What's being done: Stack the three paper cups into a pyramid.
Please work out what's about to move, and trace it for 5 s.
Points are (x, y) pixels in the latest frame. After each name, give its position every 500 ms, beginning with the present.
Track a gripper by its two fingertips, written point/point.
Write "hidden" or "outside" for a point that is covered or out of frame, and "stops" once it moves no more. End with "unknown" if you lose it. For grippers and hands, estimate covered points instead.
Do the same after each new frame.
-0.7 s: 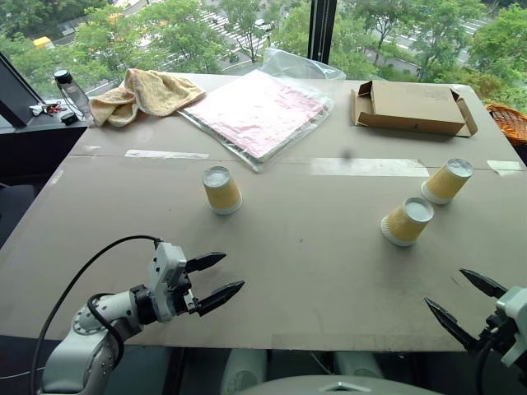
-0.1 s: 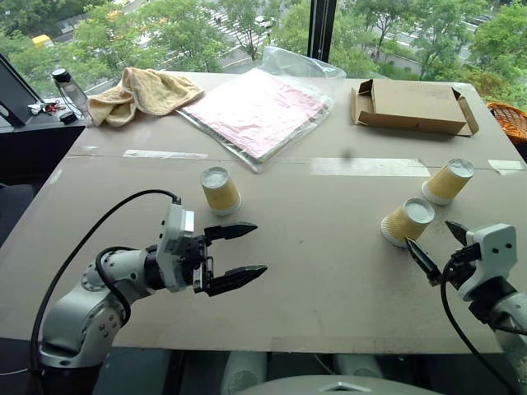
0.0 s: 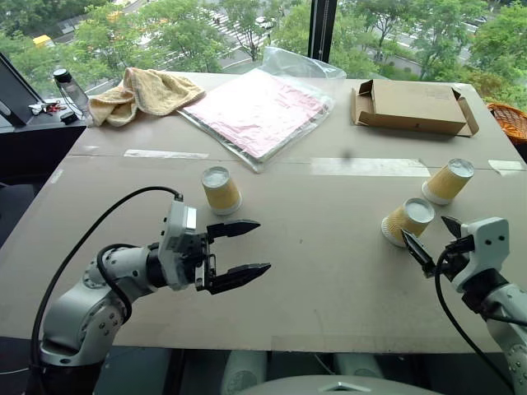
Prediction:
yellow paper cup: (407, 222) (390, 213) (361, 202) (326, 204) (309, 207) (299, 206) (295, 206) stops
yellow paper cup: (445, 181) (445, 181) (445, 181) (445, 181) (445, 181) (445, 181) (445, 181) (445, 181) (443, 179) (398, 191) (333, 214)
left gripper: (261, 224)/(271, 264) (248, 225)/(262, 262) (234, 222)/(251, 257) (219, 234)/(235, 270) (210, 241)/(226, 277) (210, 240)/(226, 276) (217, 234)/(233, 270) (235, 230)/(247, 272) (247, 228)/(256, 274) (235, 229)/(246, 271) (217, 230)/(231, 266)
right gripper: (400, 229)/(441, 216) (382, 217)/(414, 204) (352, 205)/(375, 188) (318, 210)/(335, 190) (302, 213)/(316, 192) (291, 214)/(305, 191) (327, 188)/(352, 156) (389, 169)/(418, 151) (429, 160)/(456, 154) (390, 181)/(410, 168) (323, 213)/(338, 189)

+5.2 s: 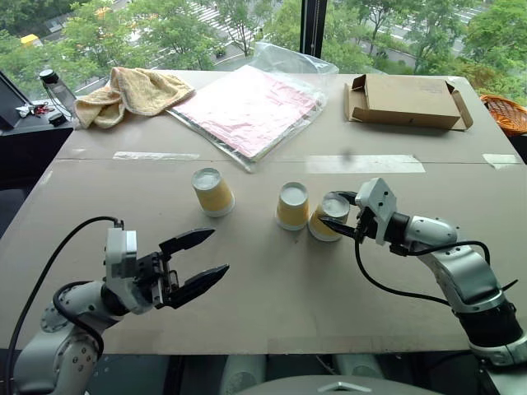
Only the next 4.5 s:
yellow paper cup: (219, 191) (219, 191) (219, 191) (219, 191) (245, 157) (290, 152) (318, 167) (324, 174) (329, 180) (332, 183)
left gripper: (216, 230)/(230, 265) (207, 235)/(221, 272) (209, 201)/(227, 228) (211, 168)/(234, 184) (245, 134)/(265, 148) (296, 127)/(312, 146) (328, 140)/(342, 165) (336, 146)/(348, 176) (343, 152)/(355, 186) (350, 154)/(357, 186)
right gripper: (318, 217)/(331, 193) (312, 222)/(330, 188) (335, 237)/(356, 194) (358, 253)/(382, 200) (371, 258)/(400, 208) (394, 271)/(431, 227) (414, 280)/(454, 237) (420, 270)/(454, 223) (427, 260)/(454, 210) (429, 257)/(453, 206)

